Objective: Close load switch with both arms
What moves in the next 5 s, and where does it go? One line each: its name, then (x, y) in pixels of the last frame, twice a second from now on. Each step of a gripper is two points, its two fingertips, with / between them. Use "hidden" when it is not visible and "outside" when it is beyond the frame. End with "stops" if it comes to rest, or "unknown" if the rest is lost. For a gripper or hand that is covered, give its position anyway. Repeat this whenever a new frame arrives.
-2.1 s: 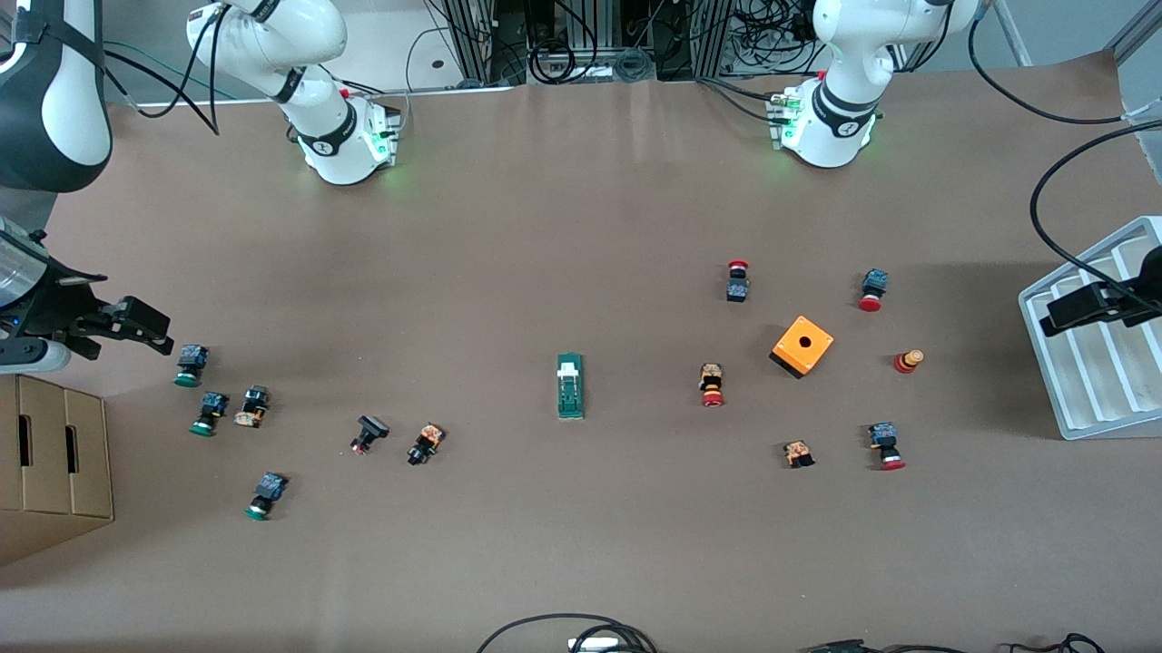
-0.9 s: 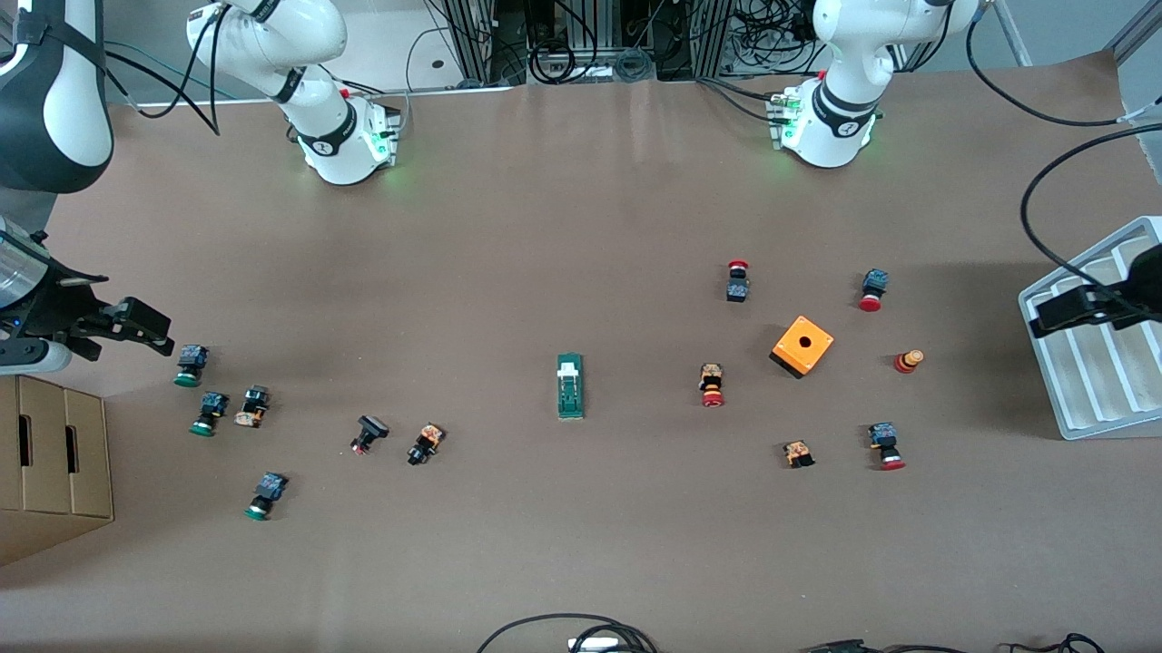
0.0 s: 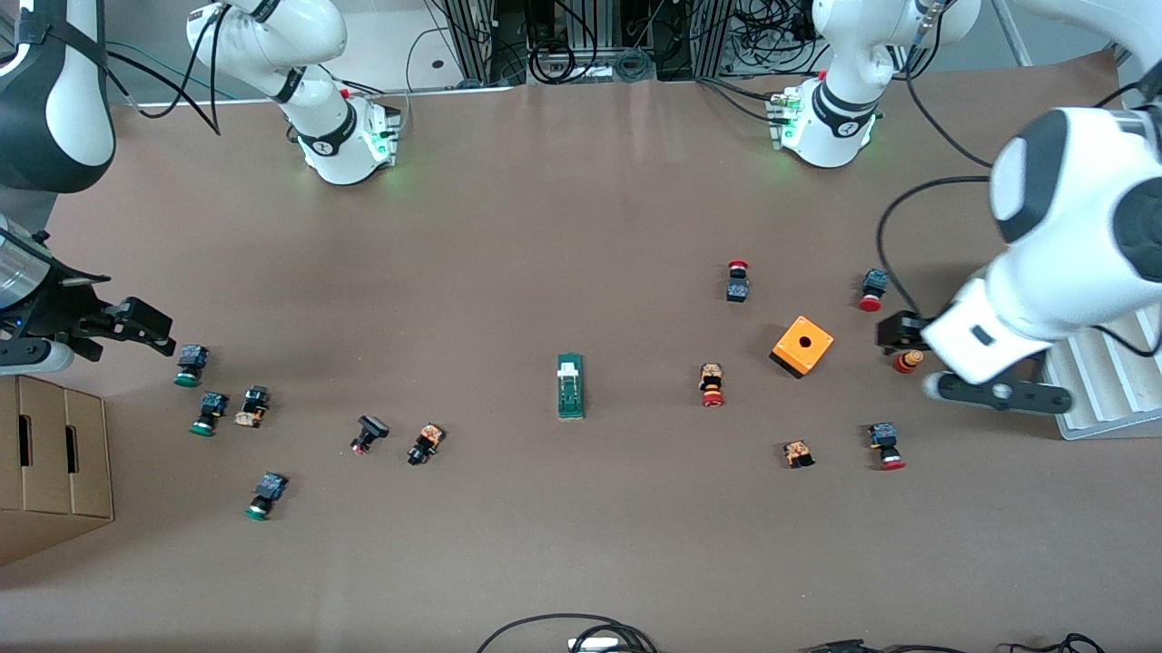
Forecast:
robot's left gripper: (889, 348)/(961, 357) (815, 348)/(885, 365) (799, 351)/(867, 370) (720, 372)/(789, 385) (666, 377)/(735, 386) (591, 354)/(659, 354) (555, 361)/(618, 354) (523, 357)/(582, 348) (507, 355)/(564, 346) (528, 379)/(579, 369) (526, 367)/(575, 359)
robot's right gripper: (104, 355)/(171, 350) (106, 356)/(173, 350) (115, 356)/(182, 350) (116, 357)/(183, 350) (115, 356)/(183, 350) (115, 356)/(183, 350) (118, 357)/(186, 350) (125, 358)/(193, 350) (128, 355)/(196, 349) (180, 342)/(240, 338) (286, 337)/(336, 347)

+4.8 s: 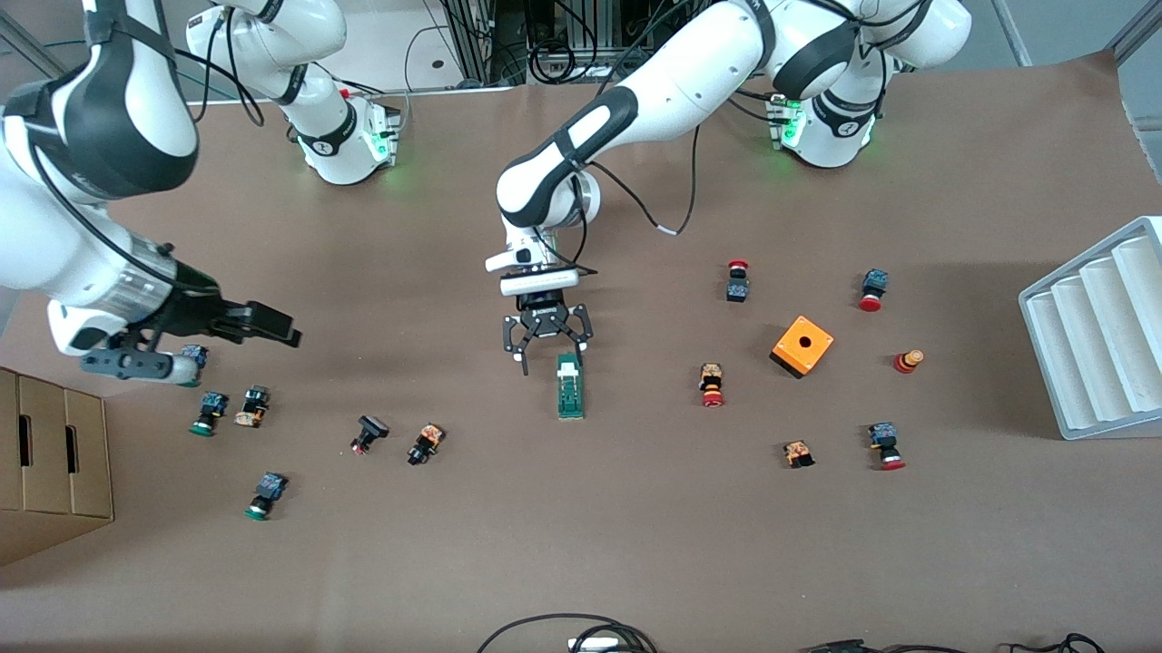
robot's left gripper: (530, 376)/(580, 368) (523, 357)/(572, 349) (533, 361)/(580, 353) (537, 358)/(582, 350) (541, 359)/(586, 350) (545, 363)/(590, 353) (545, 364)/(590, 356) (545, 364)/(590, 356) (545, 364)/(590, 355) (541, 355)/(585, 347) (546, 352)/(590, 343)
robot's right gripper: (244, 338)/(295, 341) (362, 335)/(409, 356) (482, 335)/(517, 371) (529, 349)/(550, 391) (554, 354)/(570, 396) (565, 353)/(576, 391) (566, 355)/(576, 390) stops

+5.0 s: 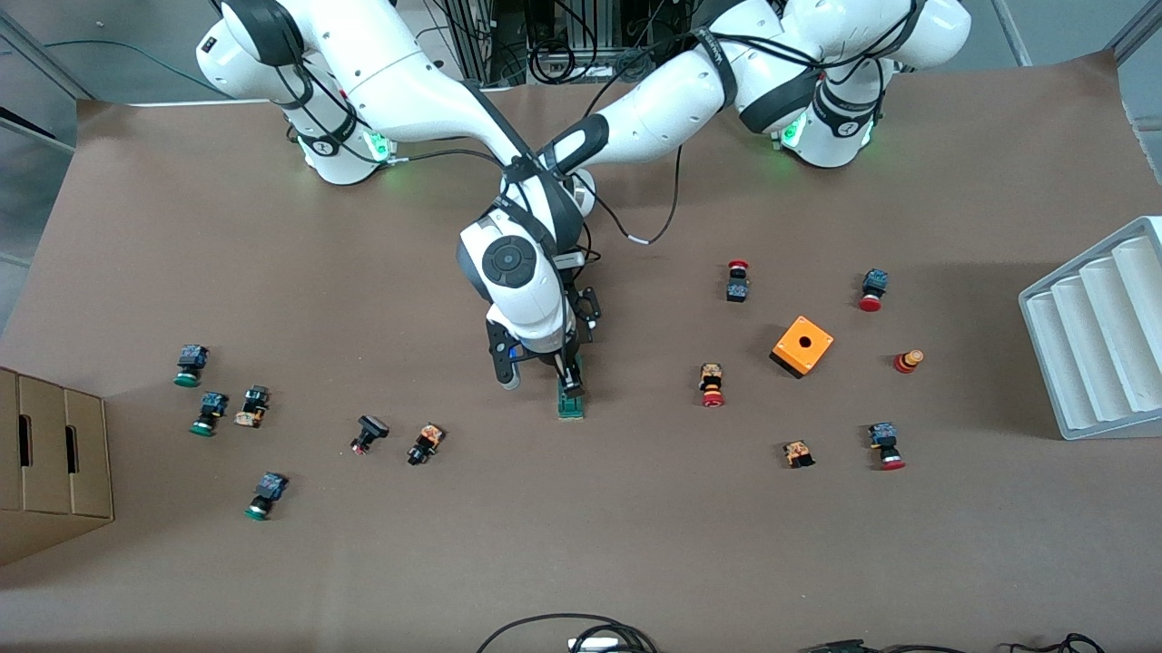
robot's right gripper: (571, 362)/(580, 392) (564, 367)/(571, 396) (562, 360)/(569, 387) (567, 354)/(574, 379) (569, 355)/(576, 376) (569, 360)/(574, 377) (569, 364)/(573, 377) (569, 365)/(572, 376) (569, 366)/(572, 377) (566, 386)/(569, 397) (567, 387)/(570, 397)

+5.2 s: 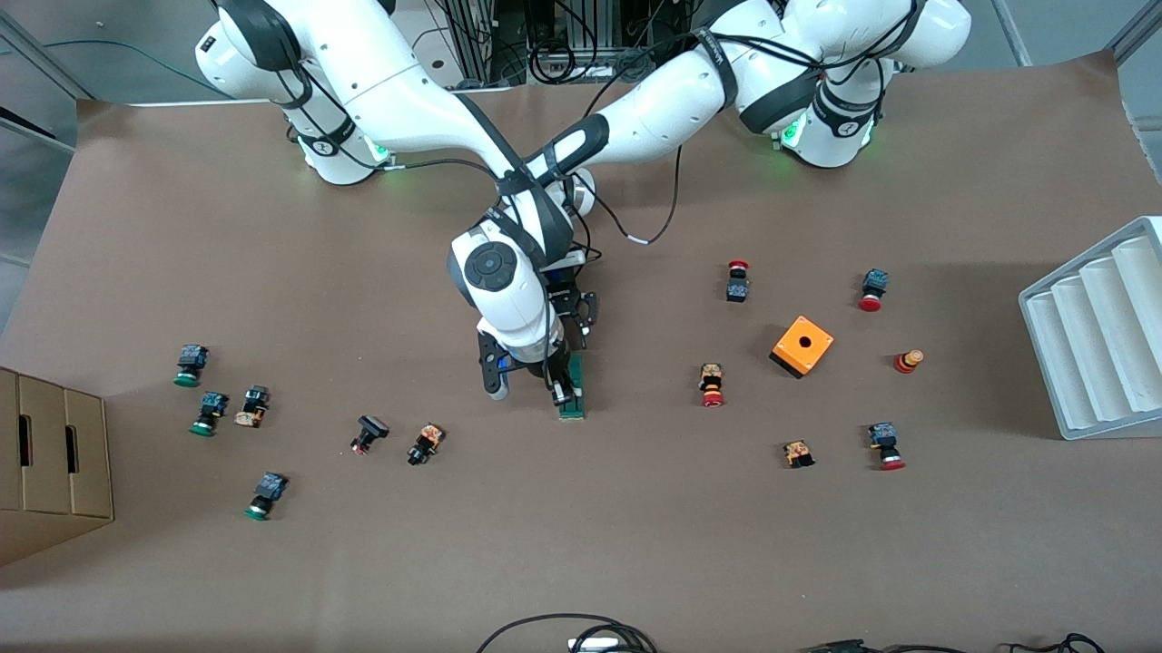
robot's left gripper: (560, 355)/(585, 349) (560, 355)/(585, 349) (560, 355)/(585, 349) (560, 355)/(585, 349) (560, 355)/(585, 349) (557, 355)/(585, 349) (548, 357)/(588, 348) (533, 352)/(580, 344) (516, 345)/(566, 336) (499, 340)/(554, 332) (500, 338)/(559, 331)
robot's right gripper: (570, 390)/(572, 400) (571, 394)/(573, 404) (572, 401)/(574, 412) (576, 417)/(578, 427) (557, 424)/(560, 448) (446, 387)/(470, 432) (275, 358)/(319, 381) (162, 324)/(219, 325) (111, 322)/(170, 318) (60, 317)/(126, 315) (29, 315)/(97, 310)

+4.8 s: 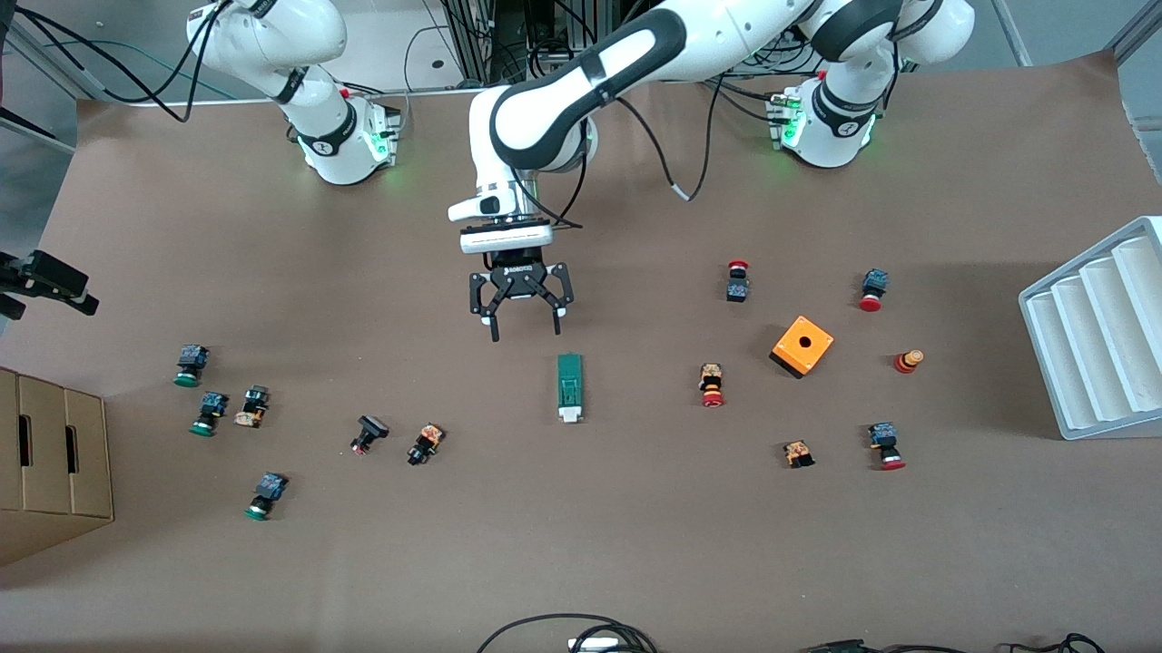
robot's left gripper: (499, 343)/(556, 336) (501, 333)/(561, 326) (503, 329)/(568, 324) (520, 324)/(590, 320) (558, 323)/(634, 321) (596, 326)/(677, 328) (682, 341)/(767, 348) (719, 354)/(800, 357) (792, 366)/(868, 361) (852, 371)/(927, 367) (886, 363)/(960, 358)
robot's right gripper: (27, 314)/(94, 310) (30, 315)/(97, 310) (32, 315)/(99, 311) (35, 318)/(103, 313) (36, 318)/(103, 313) (40, 319)/(107, 314) (40, 322)/(106, 317) (49, 327)/(114, 322) (51, 331)/(116, 325) (52, 337)/(118, 329) (88, 344)/(155, 336)

